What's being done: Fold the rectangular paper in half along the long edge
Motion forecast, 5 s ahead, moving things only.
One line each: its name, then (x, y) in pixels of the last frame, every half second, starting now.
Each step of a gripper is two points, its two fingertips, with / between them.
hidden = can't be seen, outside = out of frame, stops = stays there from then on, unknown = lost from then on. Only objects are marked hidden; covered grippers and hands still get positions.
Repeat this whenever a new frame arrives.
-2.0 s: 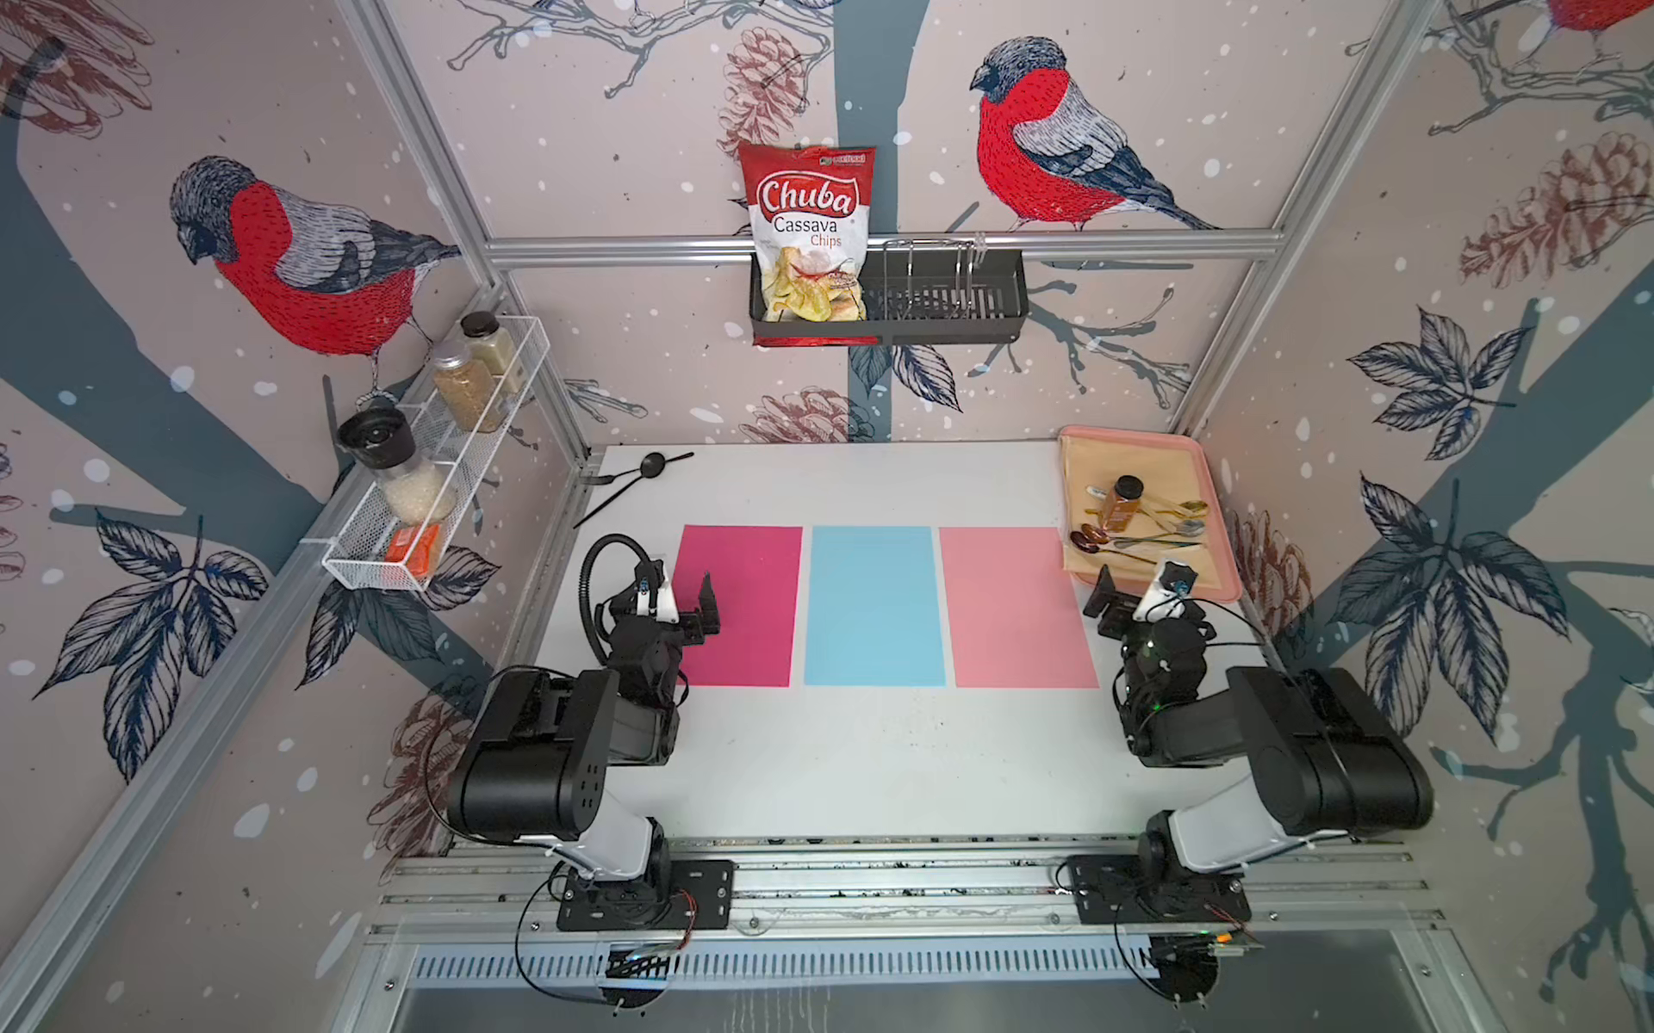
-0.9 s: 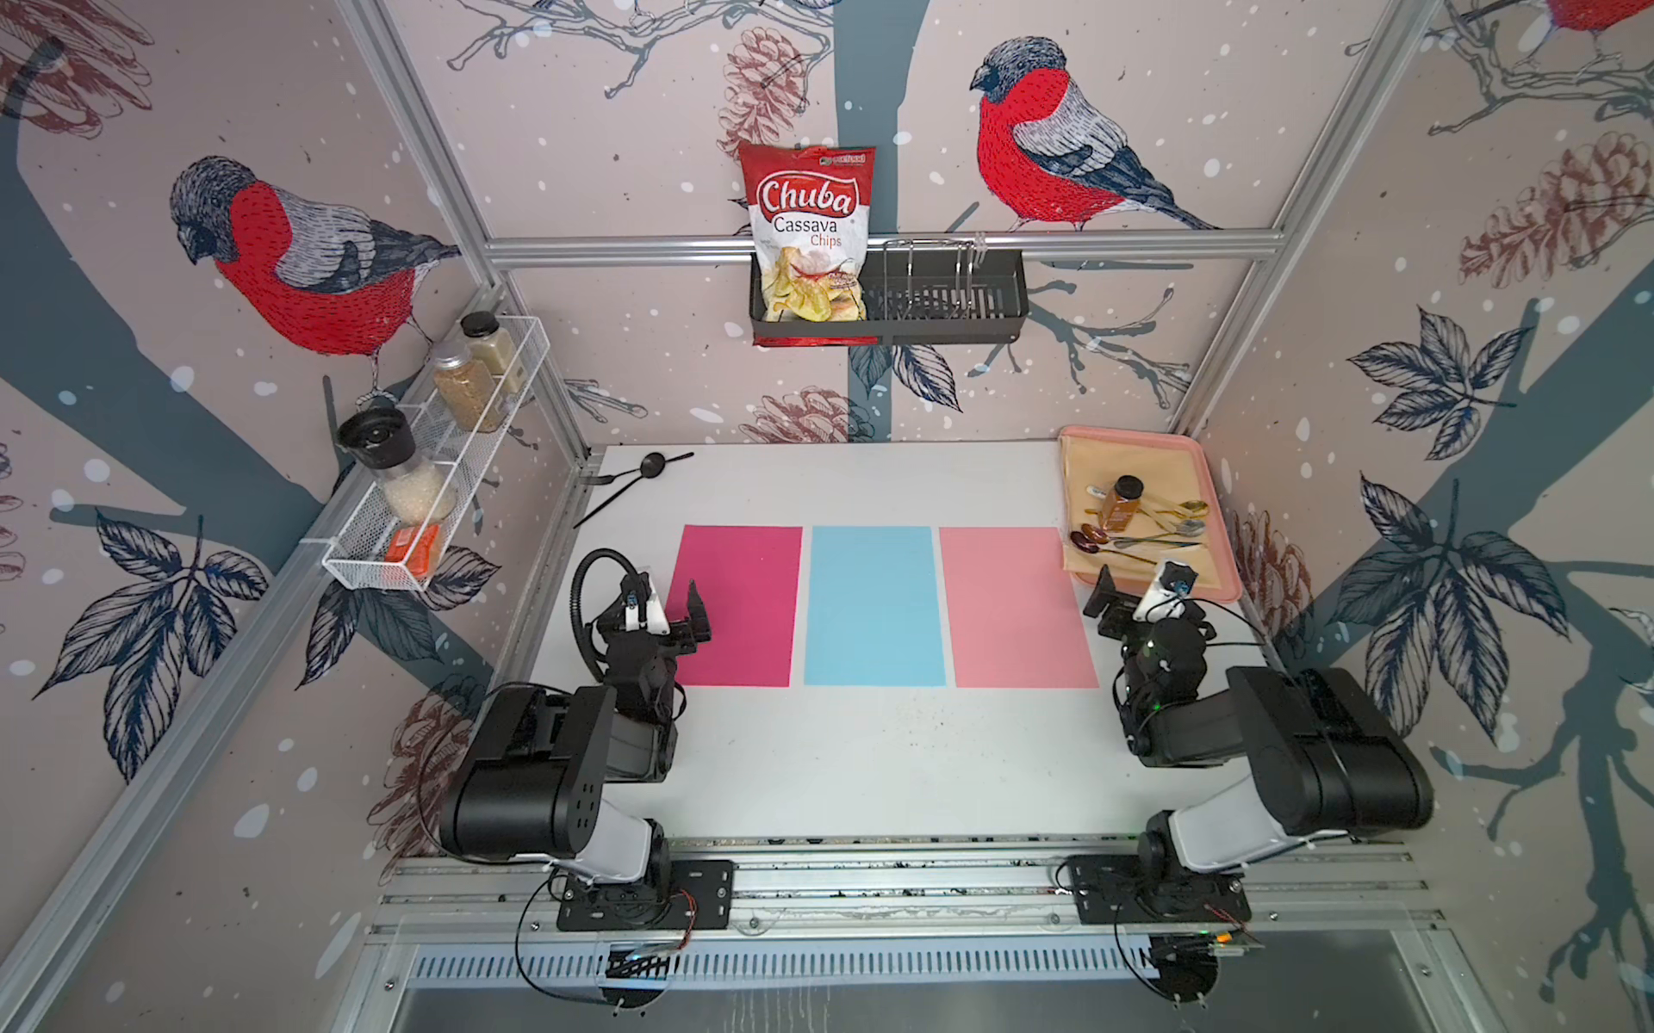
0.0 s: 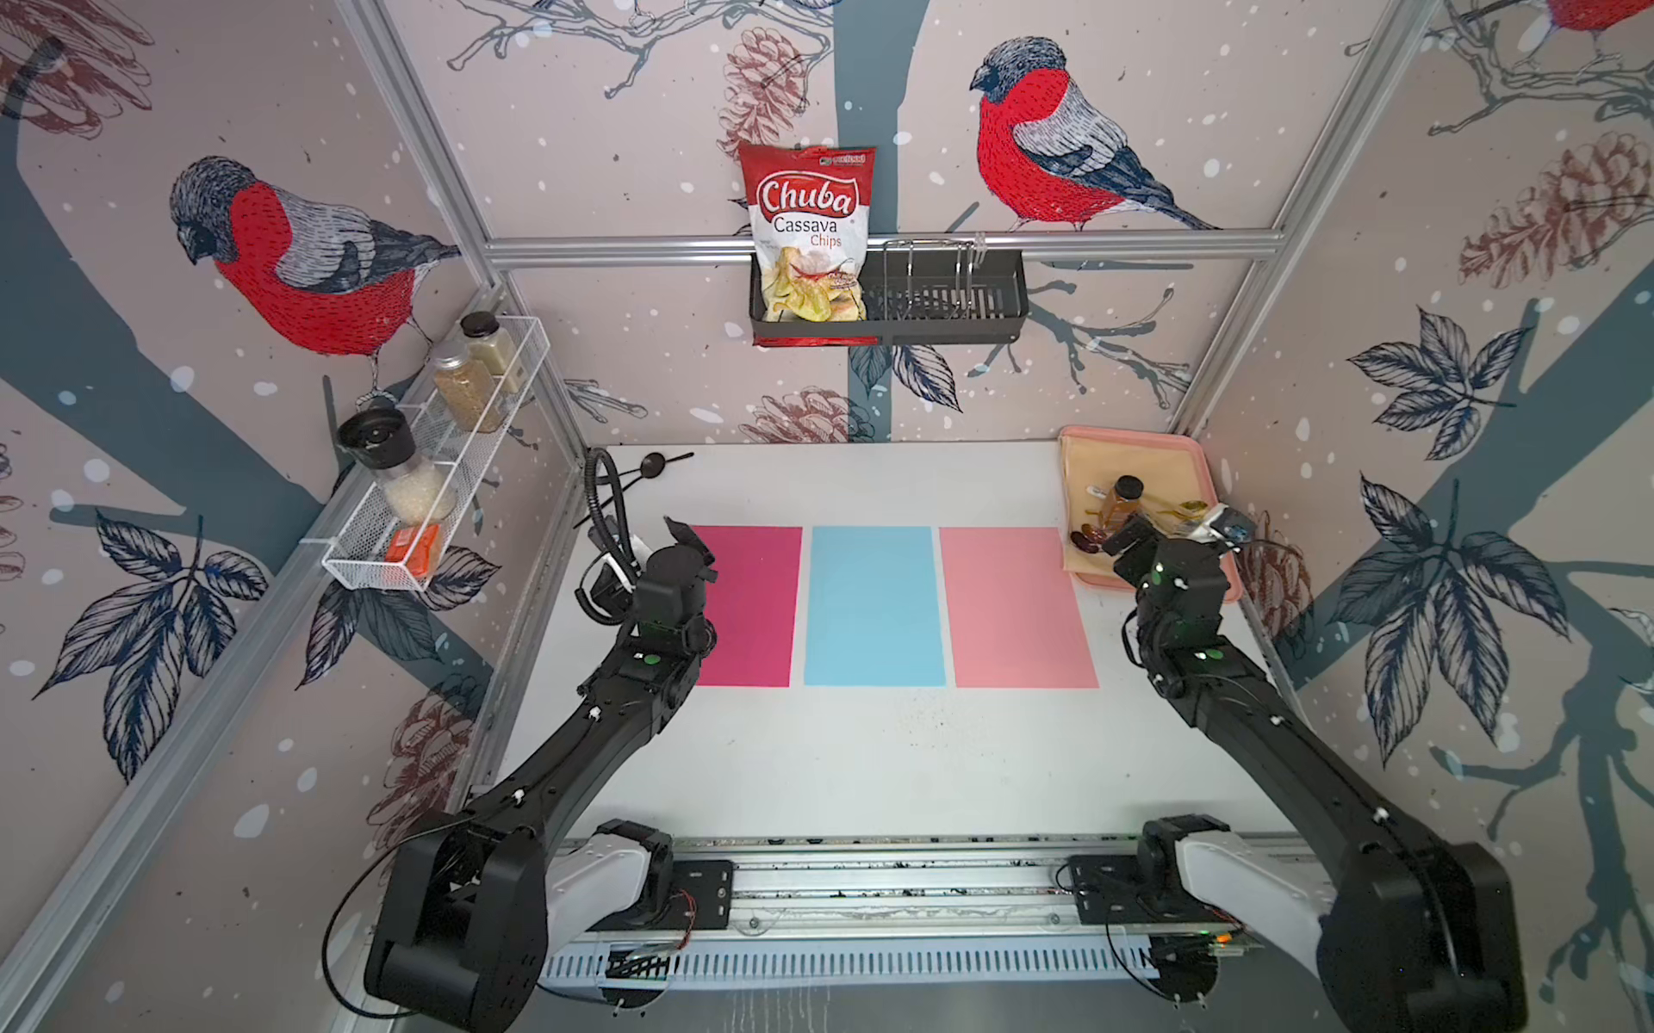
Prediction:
robot's left gripper: (611, 565)/(667, 523) (640, 559)/(703, 533) (705, 525)/(729, 520) (696, 536)/(697, 536) (743, 491)/(743, 491) (695, 522)/(695, 522) (672, 586)/(673, 586) stops
robot's right gripper: (1134, 514)/(1190, 554) (1066, 485)/(1129, 504) (835, 482)/(886, 474) (798, 512)/(842, 509) (816, 527)/(861, 525) (793, 541)/(842, 536) (774, 570)/(822, 567) (763, 595)/(809, 593) (753, 587)/(797, 587) stops

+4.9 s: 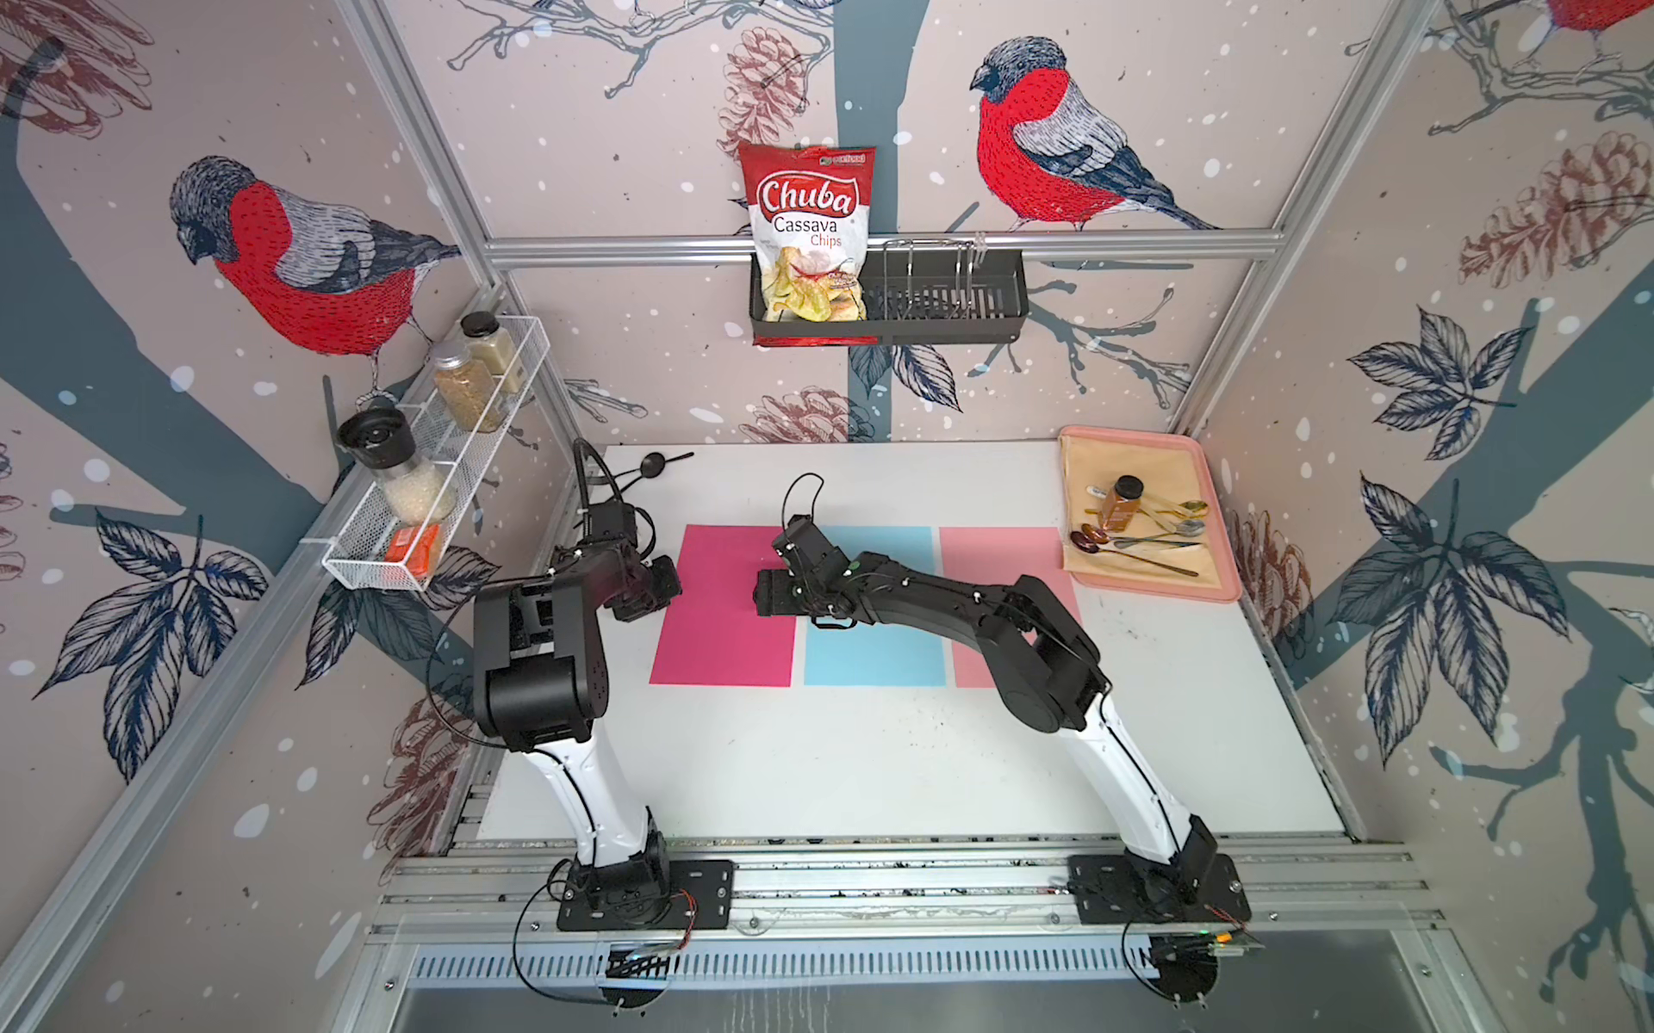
magenta paper sheet: (731, 604) (733, 602) (732, 597) (733, 590) (736, 587) (741, 582) (746, 579) (752, 581) (757, 586) stops
robot's left gripper: (668, 597)/(668, 597) (672, 596)/(673, 596) (677, 594)/(678, 594) (683, 593)/(683, 593) (694, 591)/(694, 591) (705, 589)/(706, 589) (722, 586)/(722, 586) (728, 585)/(728, 585) (736, 584)/(736, 584) (736, 583)/(736, 583) (721, 592)/(736, 589)
robot's right gripper: (752, 596)/(795, 596) (751, 593)/(794, 593) (747, 589)/(788, 591) (743, 588)/(782, 590) (740, 584)/(777, 588) stops

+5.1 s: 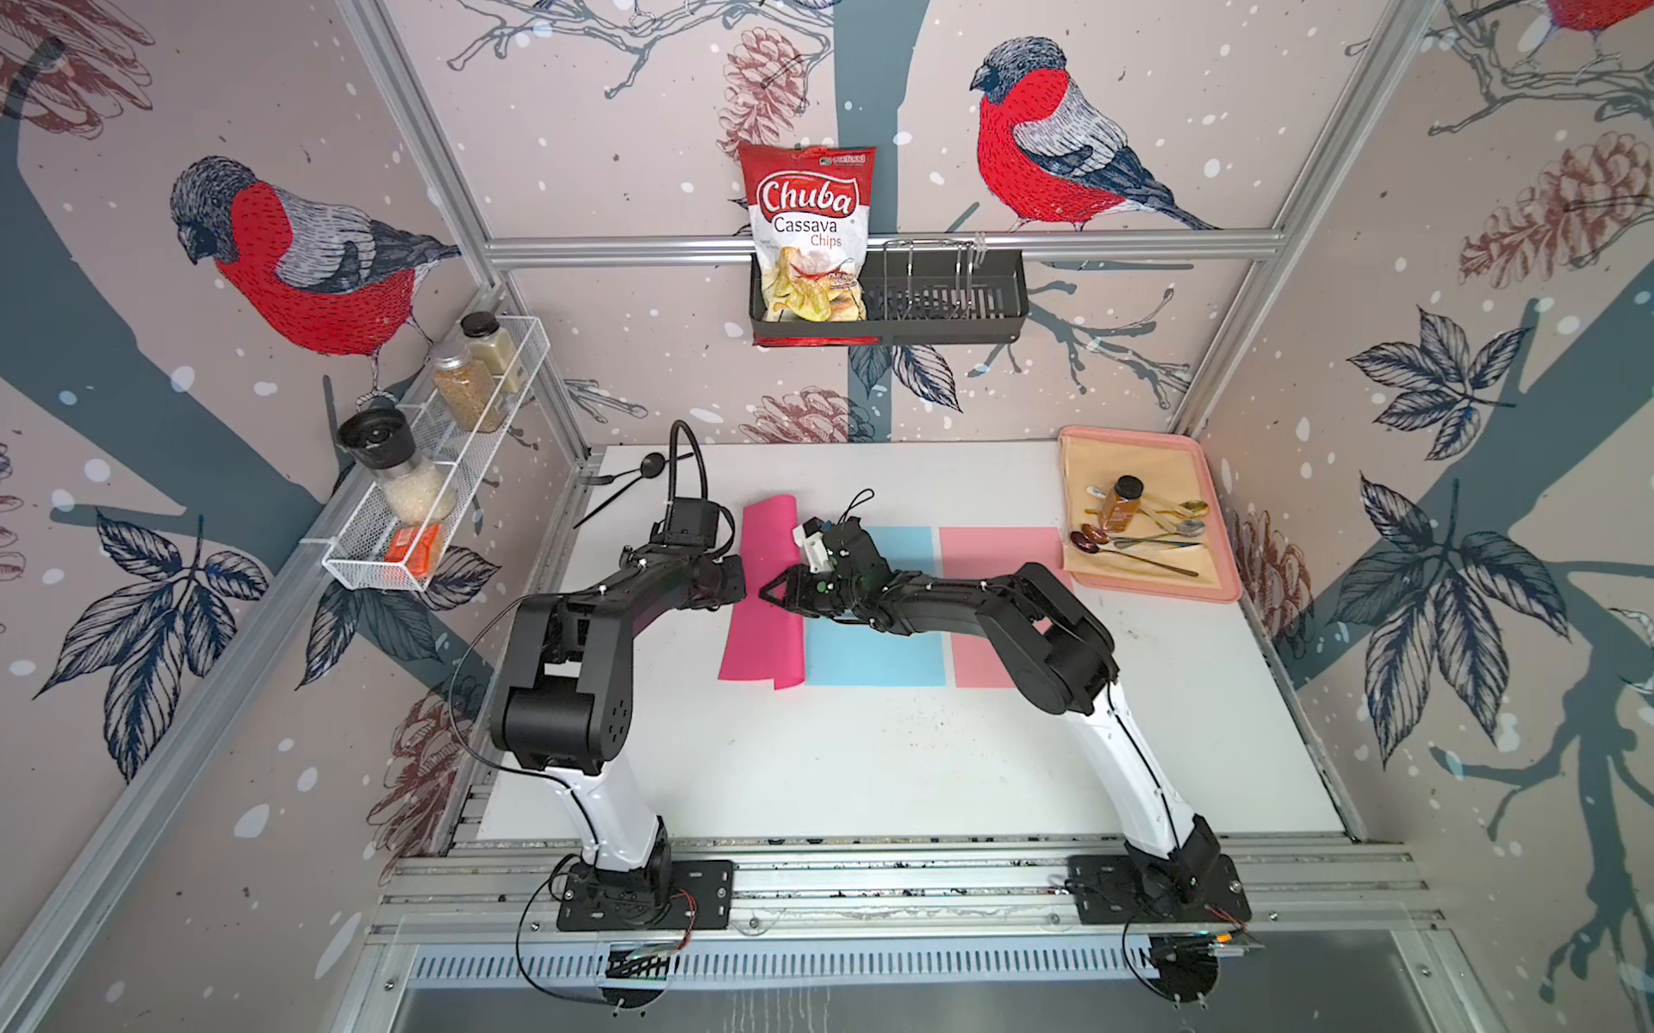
magenta paper sheet: (768, 591) (793, 567) (845, 547) (888, 551) (898, 554) (902, 554) (900, 552) (901, 551) stops
robot's left gripper: (718, 590)/(734, 586) (690, 518)/(703, 514) (745, 498)/(754, 497) (794, 540)/(798, 541) (865, 572)/(865, 573) (880, 578)/(882, 580) (893, 592)/(897, 595) stops
robot's right gripper: (757, 593)/(766, 596) (774, 571)/(779, 574) (836, 547)/(838, 547) (882, 564)/(881, 563) (896, 554)/(896, 554) (896, 559)/(897, 561) (896, 552)/(896, 554) (893, 551)/(892, 552) (901, 556)/(900, 557) (912, 559)/(913, 559) (919, 556)/(919, 555)

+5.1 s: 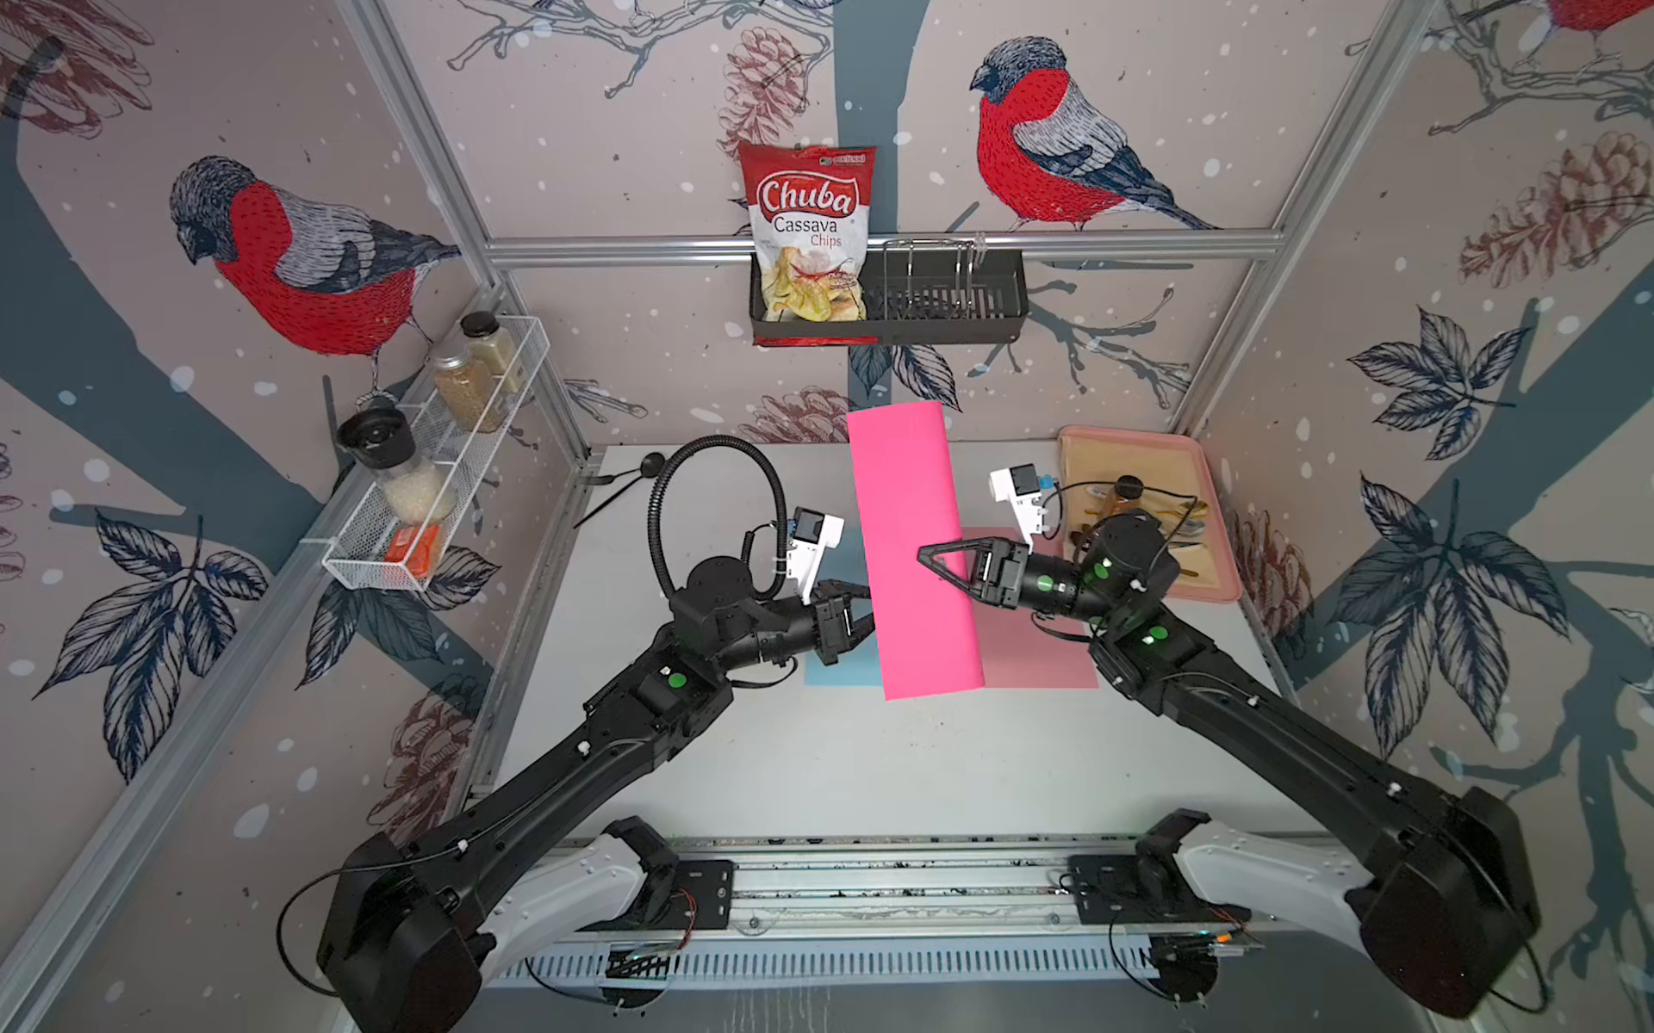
robot's right gripper: (921, 553)/(921, 553) (929, 546)/(929, 547) (929, 553)/(928, 553) (935, 553)/(933, 553) (936, 554)/(935, 554) (936, 556)/(935, 556) (940, 556)/(938, 556) (951, 553)/(949, 553) stops

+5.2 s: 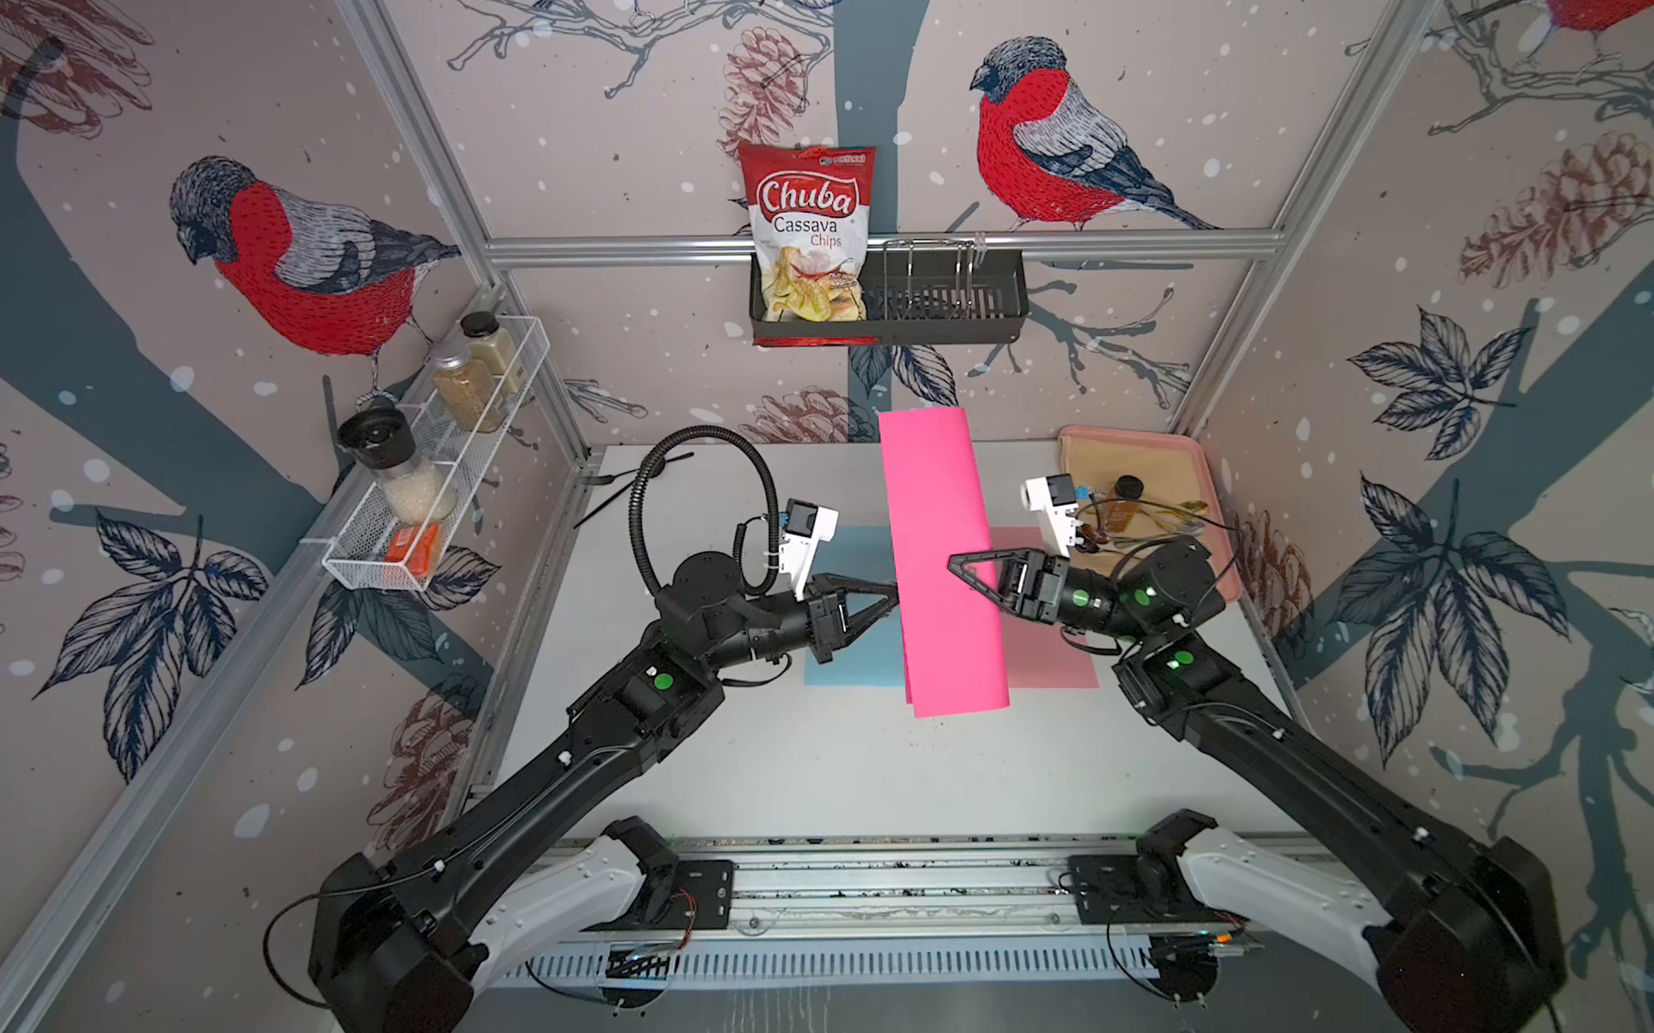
magenta paper sheet: (941, 560) (946, 560) (951, 560) (954, 560) (949, 565) (948, 569) (954, 573) (963, 580) stops
robot's right gripper: (951, 562)/(948, 561) (947, 564)/(945, 564) (958, 563)/(956, 562) (963, 562)/(960, 561) (955, 568)/(952, 567) (955, 572)/(952, 571) (951, 579)/(948, 578) (953, 582)/(951, 580) (969, 596)/(964, 592) stops

